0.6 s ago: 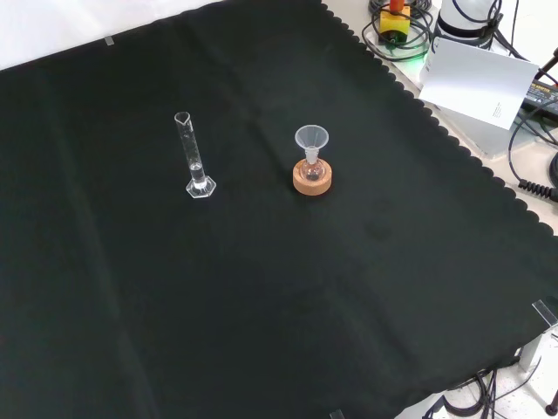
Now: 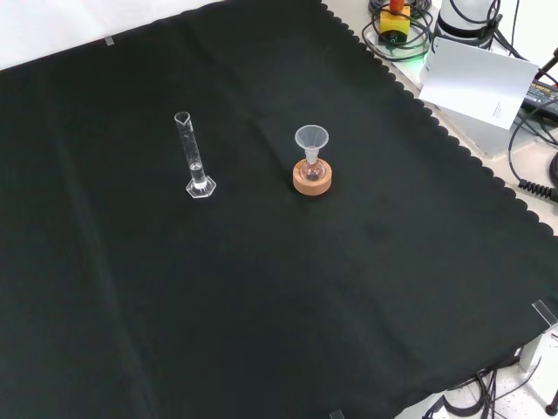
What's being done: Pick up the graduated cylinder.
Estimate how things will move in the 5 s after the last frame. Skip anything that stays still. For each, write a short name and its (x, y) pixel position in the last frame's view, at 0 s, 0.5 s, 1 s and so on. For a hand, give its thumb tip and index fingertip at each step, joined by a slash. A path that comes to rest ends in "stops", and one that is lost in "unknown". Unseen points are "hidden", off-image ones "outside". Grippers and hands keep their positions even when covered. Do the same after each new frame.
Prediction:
white five-fingered robot hand: outside outside outside (231, 14)/(172, 5) (210, 44)/(150, 29) (199, 70)/(139, 58) (202, 100)/(143, 92) (203, 117)/(146, 111) (207, 128)/(152, 124) (213, 137)/(157, 136) (211, 145)/(159, 145)

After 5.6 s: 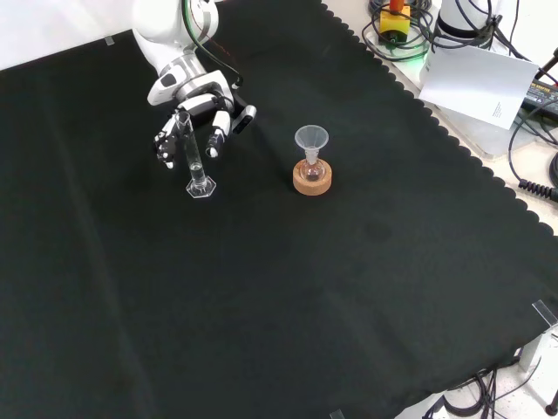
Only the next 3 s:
glass graduated cylinder: (193, 156) (193, 156) (193, 156) (193, 156) (193, 155) (193, 148) (191, 141)
white five-fingered robot hand: (213, 154)/(164, 156) (214, 156)/(171, 161) (209, 155)/(174, 161) (207, 157)/(178, 162) (206, 158)/(183, 162) (204, 155)/(184, 156) (202, 149)/(181, 150)

